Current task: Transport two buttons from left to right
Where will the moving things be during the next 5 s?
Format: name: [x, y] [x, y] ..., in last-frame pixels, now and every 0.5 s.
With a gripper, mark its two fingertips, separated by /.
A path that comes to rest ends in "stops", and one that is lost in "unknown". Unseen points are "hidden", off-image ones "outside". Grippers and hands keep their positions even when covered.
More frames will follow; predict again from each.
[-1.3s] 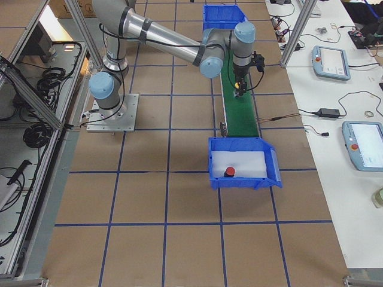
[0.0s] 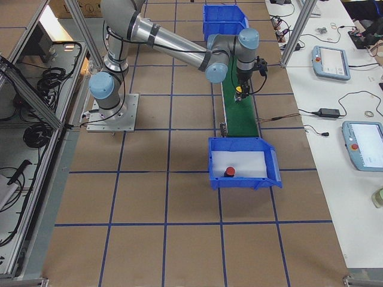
yellow push button: [238, 94] [238, 96] [240, 98] [246, 96] [244, 119] [242, 139] [239, 148] [235, 158] [234, 160] stops
robot's right gripper: [240, 84]/[244, 97] [239, 86]/[242, 99] [238, 90]/[240, 99] [244, 92]/[246, 97] [248, 112]/[250, 118] [241, 138]/[241, 145] [238, 153]/[237, 160] [236, 155]/[235, 162] [234, 155]/[233, 162] [235, 153]/[233, 163] [235, 136]/[232, 154]

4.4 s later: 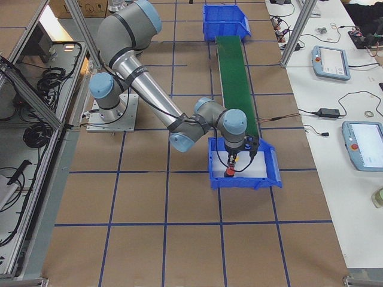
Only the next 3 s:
robot's right gripper: [234, 154]/[233, 163] [235, 139]/[233, 157] [223, 100]/[222, 117] [211, 58]/[216, 71] [204, 42]/[210, 53] [205, 39]/[208, 51] [205, 38]/[207, 50]

